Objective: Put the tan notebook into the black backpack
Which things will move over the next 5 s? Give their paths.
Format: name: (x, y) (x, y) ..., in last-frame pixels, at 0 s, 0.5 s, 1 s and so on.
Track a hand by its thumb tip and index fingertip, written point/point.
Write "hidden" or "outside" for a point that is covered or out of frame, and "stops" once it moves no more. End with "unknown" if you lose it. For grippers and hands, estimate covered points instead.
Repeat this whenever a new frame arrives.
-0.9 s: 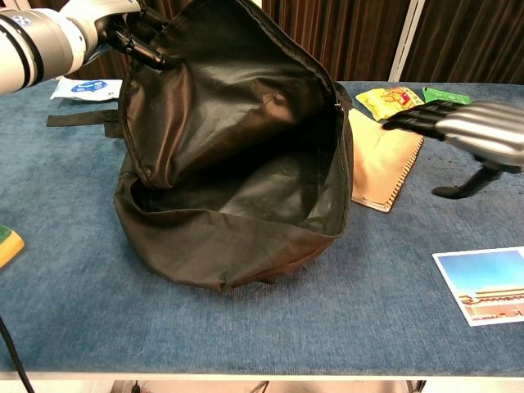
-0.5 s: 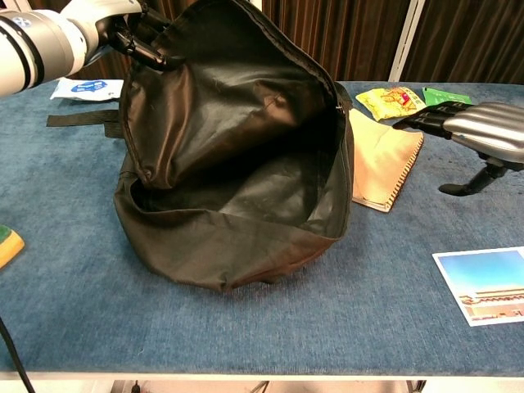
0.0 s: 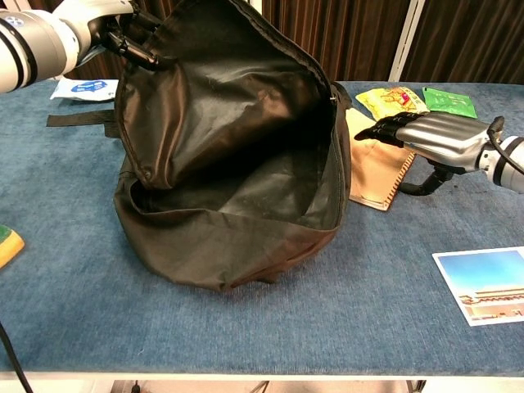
tan spiral notebook: (373, 158) (347, 135) (333, 132) (337, 129) (394, 109) (405, 74) (311, 63) (225, 115) (225, 145) (228, 151) (240, 147)
black backpack: (228, 150) (225, 147) (216, 141) (215, 139) (215, 139) (216, 138) (217, 138) (217, 136) (215, 133) (212, 126) (212, 121)
left robot hand: (174, 63)/(176, 34) (170, 63)/(173, 33) (161, 55)/(165, 26) (159, 54)/(162, 25) (159, 44)/(162, 16) (163, 27)/(166, 6) (169, 10)/(172, 0) outside outside outside outside
right robot hand: (398, 187)/(355, 138) (373, 156)/(344, 125) (350, 157)/(329, 117) (350, 154)/(342, 144) (418, 121)/(427, 101) (444, 81)/(472, 47) (364, 75)/(389, 28) (265, 125)/(261, 85) (247, 157)/(237, 134) (247, 170)/(236, 155) (247, 169)/(239, 153)

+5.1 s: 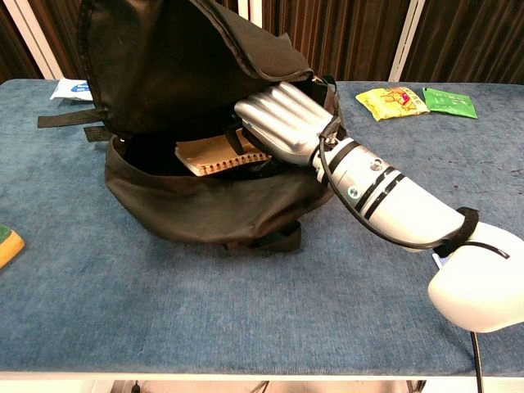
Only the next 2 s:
tan spiral notebook: (243, 147) (251, 153) stops
black backpack: (212, 120) (214, 121) (219, 130) (229, 153) (230, 159)
left robot hand: outside outside (154, 16)/(162, 1) (160, 87)/(177, 66) (161, 106)/(194, 44)
right robot hand: (248, 170)/(240, 153) (260, 181)/(233, 138) (300, 187)/(281, 79) (476, 161)/(464, 32) outside

